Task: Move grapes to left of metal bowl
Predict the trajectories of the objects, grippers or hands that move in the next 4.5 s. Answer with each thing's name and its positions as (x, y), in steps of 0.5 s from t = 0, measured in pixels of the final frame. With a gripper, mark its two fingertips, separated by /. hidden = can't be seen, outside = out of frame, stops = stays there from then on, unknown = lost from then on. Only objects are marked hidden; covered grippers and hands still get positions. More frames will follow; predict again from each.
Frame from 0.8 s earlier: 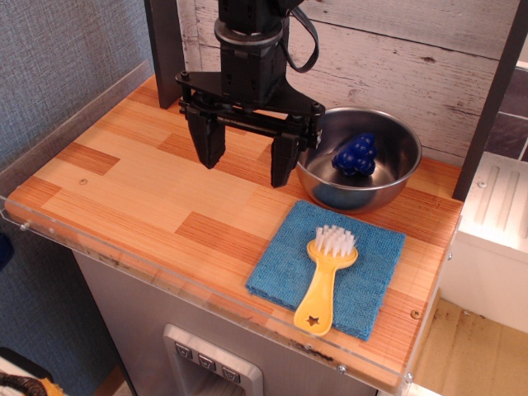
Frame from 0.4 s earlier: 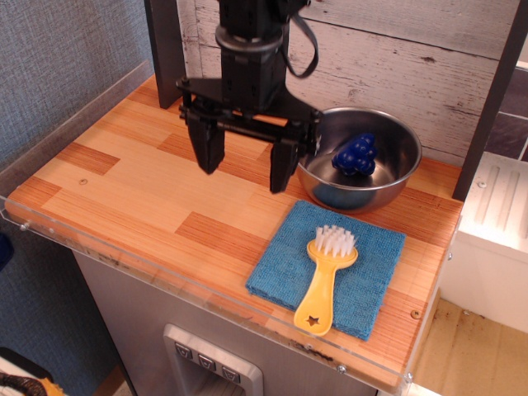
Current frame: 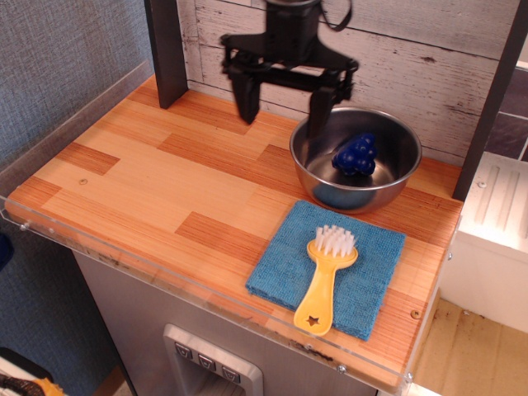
blue toy grapes: (356, 156) (356, 156) (356, 156) (349, 144) (327, 91) (278, 75) (248, 95) (264, 121) (267, 125) (267, 125)
black robot gripper: (248, 123)/(314, 138) (306, 128)/(367, 144) (323, 158)/(380, 170) (318, 157)/(369, 166) (297, 106)/(348, 110) (250, 91)/(299, 92) (222, 110)/(268, 113) (238, 134)/(282, 139) (232, 120)/(284, 127) (219, 87)/(278, 93)

